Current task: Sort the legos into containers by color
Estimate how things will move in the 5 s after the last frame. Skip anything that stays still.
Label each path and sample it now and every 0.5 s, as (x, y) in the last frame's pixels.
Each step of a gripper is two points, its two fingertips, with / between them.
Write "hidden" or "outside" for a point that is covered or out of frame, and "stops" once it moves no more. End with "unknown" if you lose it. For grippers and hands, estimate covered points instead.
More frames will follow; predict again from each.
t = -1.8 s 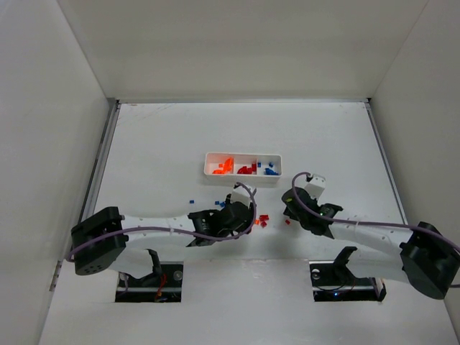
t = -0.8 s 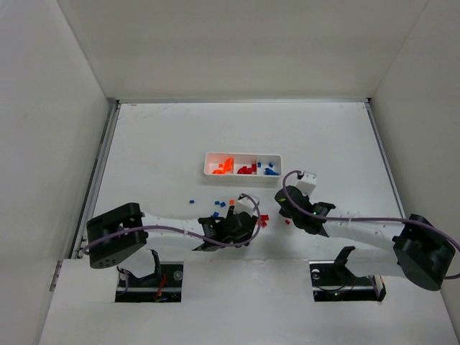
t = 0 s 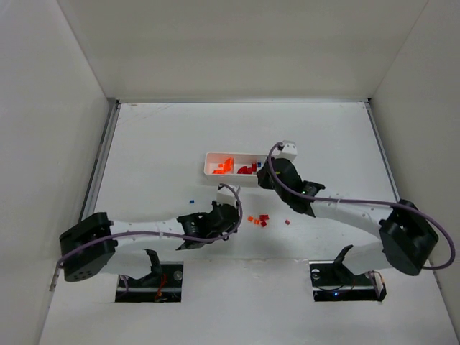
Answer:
robot's left gripper: (234, 215)/(239, 216) (225, 202)/(229, 203) (235, 174)/(239, 174) (241, 165)/(245, 164) (241, 164)/(251, 164) (236, 171)/(247, 171) (234, 177)/(244, 178) (226, 184)/(237, 185) (220, 188)/(231, 189) (224, 197)/(232, 199) (229, 198)/(235, 200)
robot's right gripper: (259, 172)/(261, 173) (243, 161)/(252, 162) (271, 180)/(274, 180) (264, 215)/(274, 215) (283, 219)/(291, 221) (285, 218)/(293, 220) (283, 218)/(288, 219) (281, 220)/(284, 220) (274, 209)/(276, 210) (252, 163)/(254, 163) (246, 159)/(253, 160)

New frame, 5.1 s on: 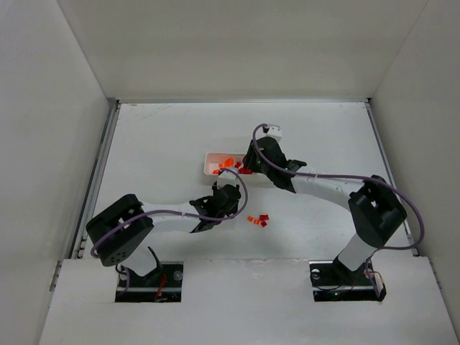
robot's left gripper: (228, 198)/(235, 199) (229, 199)/(235, 201) (231, 198)/(235, 199) (231, 195)/(234, 196) (230, 195)/(237, 196) (229, 200)/(237, 203) (231, 200)/(235, 201) (229, 190)/(233, 191) (219, 162)/(223, 162) (209, 162)/(218, 160) (182, 192)/(191, 189)
robot's right gripper: (244, 159)/(252, 160) (257, 178)/(263, 178) (262, 201)/(268, 201) (249, 222)/(255, 221) (252, 228)/(259, 227) (254, 223)/(261, 223) (257, 220)/(261, 220) (254, 219)/(258, 219) (257, 209)/(261, 209) (244, 180)/(248, 180) (225, 165)/(228, 165)

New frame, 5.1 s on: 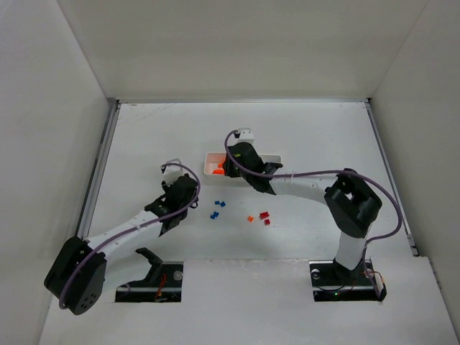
robot's left gripper: (182, 192)/(191, 189) (184, 202)/(194, 200) (188, 200)/(194, 199) (192, 197)/(196, 196) (195, 189)/(199, 188) (198, 181)/(202, 180) (212, 168)/(216, 167) (252, 158)/(256, 158) (261, 161)/(270, 160) (238, 183)/(245, 183) (246, 208)/(257, 214)
robot's right gripper: (225, 165)/(228, 164) (225, 167)/(232, 166) (227, 191)/(233, 190) (223, 203)/(231, 201) (220, 205)/(228, 203) (221, 202)/(224, 201) (233, 202)/(236, 201) (265, 193)/(267, 193) (277, 183)/(280, 184) (274, 165)/(276, 165) (272, 160)/(279, 161)

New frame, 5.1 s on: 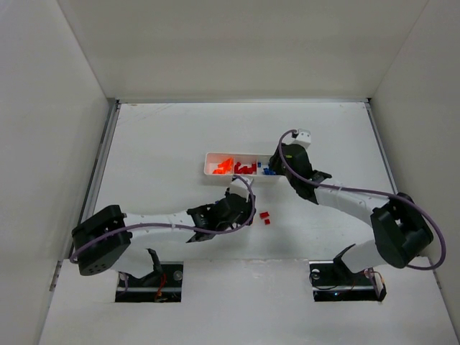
rectangular red lego: (264, 215) (264, 215) (264, 215) hidden hidden hidden hidden hidden hidden hidden (238, 171)
robot's left gripper: (245, 205)/(255, 209) (244, 218)/(254, 224) (248, 215)/(252, 217) (229, 173)/(234, 173) (216, 159)/(226, 158) (210, 181)/(221, 180) (204, 208)/(215, 208) (205, 214)/(215, 214) (206, 216)/(215, 217) (212, 214)/(218, 214) (213, 216)/(217, 216)
robot's right gripper: (271, 159)/(279, 160) (272, 180)/(279, 180) (266, 209)/(276, 209) (259, 217)/(273, 215) (258, 215)/(270, 213) (257, 215)/(264, 214) (245, 192)/(253, 191) (237, 169)/(245, 168) (236, 164)/(248, 163) (240, 175)/(251, 174) (242, 176)/(253, 174)

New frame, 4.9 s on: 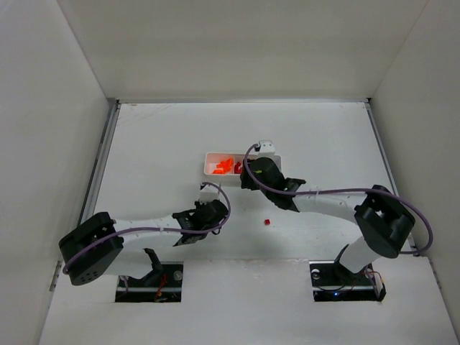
small red lego: (267, 222) (267, 222) (267, 222) (267, 222) hidden hidden hidden hidden hidden hidden (251, 171)
robot's left gripper: (213, 215)/(217, 216) (216, 214)/(219, 215) (246, 181)/(249, 181) (263, 165)/(269, 165) (248, 166)/(255, 166) (216, 184)/(224, 184) (210, 202)/(221, 203) (210, 208)/(221, 209) (215, 212)/(219, 212) (206, 196)/(210, 196) (189, 184)/(193, 183)
robot's right gripper: (241, 175)/(252, 174) (249, 178)/(261, 177) (277, 192)/(280, 192) (276, 201)/(284, 202) (265, 221)/(274, 221) (263, 220)/(265, 220) (252, 180)/(253, 180) (244, 164)/(253, 164) (244, 170)/(252, 169) (231, 192)/(239, 190) (216, 202)/(224, 198)

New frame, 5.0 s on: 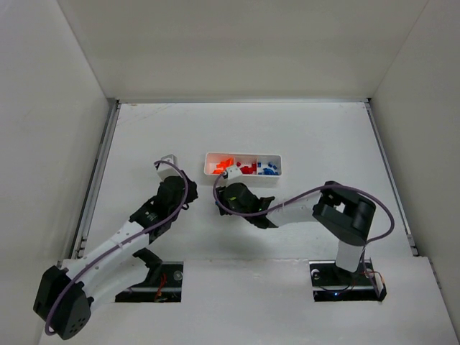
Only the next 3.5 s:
small blue lego: (217, 203) hidden hidden hidden (259, 170) hidden hidden (259, 170)
robot's left gripper: (191, 185)/(195, 184) (189, 182)/(192, 180) (194, 182)/(198, 180) (218, 175)/(222, 175) (244, 164)/(248, 164) (263, 159)/(271, 159) (233, 160)/(259, 160) (161, 172)/(186, 159)
robot's right gripper: (218, 202)/(227, 198) (214, 200)/(218, 198) (219, 200)/(221, 199) (258, 161)/(261, 161) (270, 162)/(279, 163) (298, 157)/(306, 161) (298, 159)/(306, 162) (296, 158)/(316, 166)

